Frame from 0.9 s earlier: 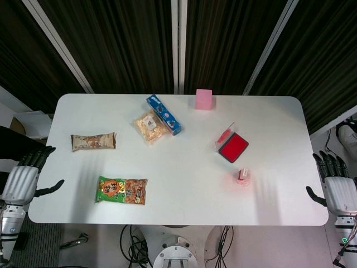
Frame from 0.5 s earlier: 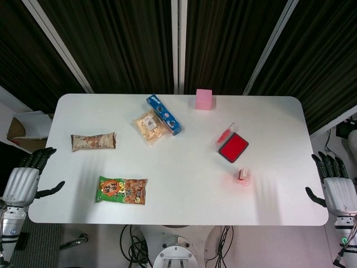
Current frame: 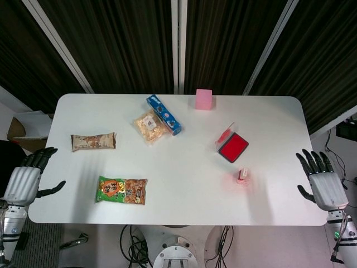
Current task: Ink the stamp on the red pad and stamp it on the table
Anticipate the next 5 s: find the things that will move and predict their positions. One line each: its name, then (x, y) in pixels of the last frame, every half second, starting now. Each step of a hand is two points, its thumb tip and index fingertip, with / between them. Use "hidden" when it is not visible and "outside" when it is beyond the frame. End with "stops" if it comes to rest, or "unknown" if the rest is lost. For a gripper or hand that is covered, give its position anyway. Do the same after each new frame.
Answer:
small stamp with red base: (243, 175) (243, 175) (243, 175) (243, 175) (242, 175) (241, 175) (240, 175) (240, 175) (240, 174) (240, 174) (243, 163)
right robot hand: (298, 186)/(297, 154) (273, 179)/(259, 155) (255, 177)/(240, 160) (247, 178)/(234, 165) (243, 178)/(232, 167) (241, 178)/(232, 167) (243, 177)/(234, 166) (242, 177)/(235, 168) (241, 177)/(236, 170) (241, 178)/(237, 171) (243, 168)/(239, 161)

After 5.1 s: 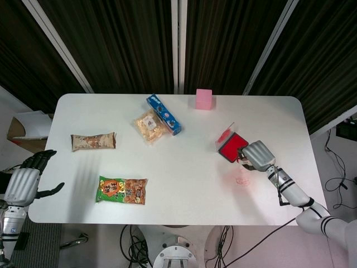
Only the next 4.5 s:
small stamp with red base: (243, 161) (235, 149) (230, 149) (231, 148) (234, 148) (246, 165) (247, 174) stops
right robot hand: (244, 165)/(240, 158) (234, 152)/(233, 145) (229, 152)/(228, 144) (230, 152)/(228, 144) (233, 151)/(232, 144) (245, 168)/(244, 161) (247, 177)/(244, 170) (245, 177)/(243, 170) (247, 177)/(242, 168) (266, 173)/(253, 150)

